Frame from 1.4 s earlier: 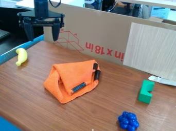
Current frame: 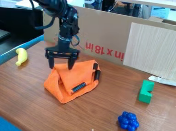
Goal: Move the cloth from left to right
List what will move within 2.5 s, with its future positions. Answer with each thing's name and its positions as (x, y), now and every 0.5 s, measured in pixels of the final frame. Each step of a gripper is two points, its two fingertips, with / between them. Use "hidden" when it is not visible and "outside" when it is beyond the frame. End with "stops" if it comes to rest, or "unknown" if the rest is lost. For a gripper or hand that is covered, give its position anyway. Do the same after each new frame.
orange cloth: (73, 80) (72, 82) (72, 84) (75, 90) (80, 98) (86, 107)
black robot gripper: (51, 68)/(70, 69) (52, 74)/(69, 75) (52, 80)/(69, 81) (56, 83)/(73, 84) (62, 85)/(81, 85) (68, 87)/(88, 86)

